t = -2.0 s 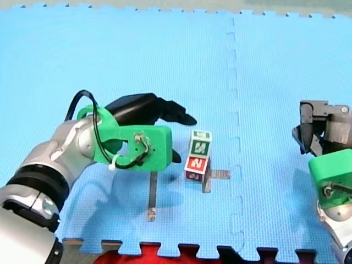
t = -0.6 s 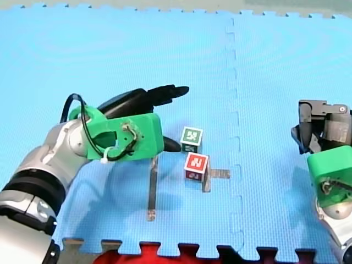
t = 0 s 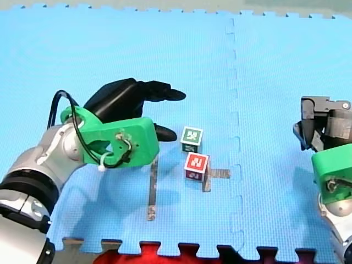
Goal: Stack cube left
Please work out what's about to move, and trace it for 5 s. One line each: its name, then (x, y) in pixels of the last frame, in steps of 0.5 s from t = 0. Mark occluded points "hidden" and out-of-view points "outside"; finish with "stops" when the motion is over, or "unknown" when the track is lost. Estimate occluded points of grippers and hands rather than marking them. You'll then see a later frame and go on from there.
robot's left hand: (157, 136) (156, 134) (143, 135) (140, 151) (140, 149) (150, 138) (158, 143) (160, 149) (168, 146) (177, 147) (181, 150)
robot's right hand: (289, 117) (290, 116) (298, 113) (301, 120) (294, 120) (294, 118) (293, 118) (295, 118) (298, 118) (302, 118) (306, 115)

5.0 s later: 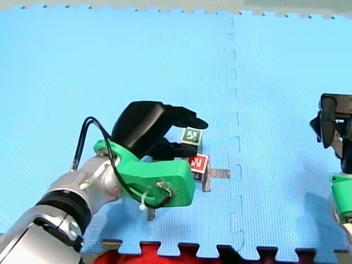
robot's left hand: (180, 150) (159, 150) (154, 147) (160, 146) (164, 147) (165, 154) (167, 156) (168, 157) stops
robot's right hand: (306, 115) (308, 116) (308, 117) (305, 119) (304, 121) (305, 122) (305, 122) (303, 126) (302, 128) stops

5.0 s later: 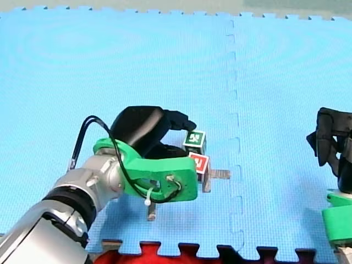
green cube: (195, 143) (193, 144) (190, 144) (179, 150) stops
robot's left hand: (169, 155) (173, 133) (172, 115) (170, 110) (170, 120) (156, 142) (148, 153) (147, 165) (151, 168) (163, 169) (168, 166)
robot's right hand: (303, 129) (304, 130) (305, 131) (305, 131) (306, 130) (306, 129) (309, 129) (311, 129) (310, 128) stops

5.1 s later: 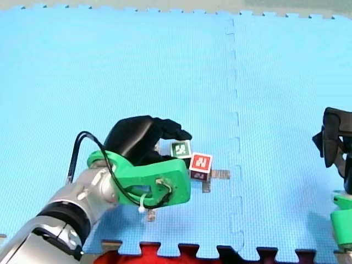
green cube: (181, 152) (180, 151) (181, 151) (183, 125) (186, 99) (192, 115) (196, 132) (196, 148) (197, 151) (195, 150) (194, 144)
robot's left hand: (169, 164) (169, 163) (169, 163) (173, 124) (169, 110) (175, 125) (177, 138) (178, 154) (180, 157) (178, 156) (177, 151)
robot's right hand: (309, 129) (312, 129) (312, 130) (312, 135) (314, 138) (314, 138) (313, 135) (311, 135) (310, 137) (308, 138) (306, 138)

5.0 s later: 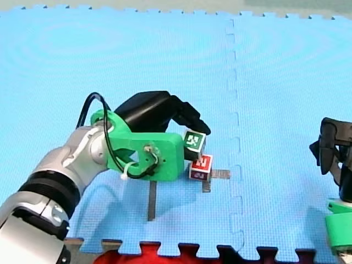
green cube: (194, 144) (193, 144) (196, 144) (201, 144) (202, 146) (202, 147) (201, 149) (201, 149) (201, 150) (197, 151) (197, 151)
robot's left hand: (177, 151) (176, 151) (179, 150) (183, 150) (184, 152) stops
robot's right hand: (306, 138) (304, 137) (304, 136) (303, 134) (305, 133) (306, 131) (305, 130) stops

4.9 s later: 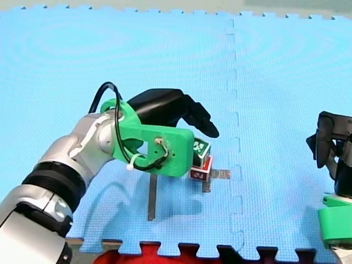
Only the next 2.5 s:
robot's left hand: (183, 154) (185, 157) (196, 139) (138, 119) (126, 132) (164, 152)
robot's right hand: (303, 131) (302, 132) (304, 133) (310, 137) (319, 141) (330, 142)

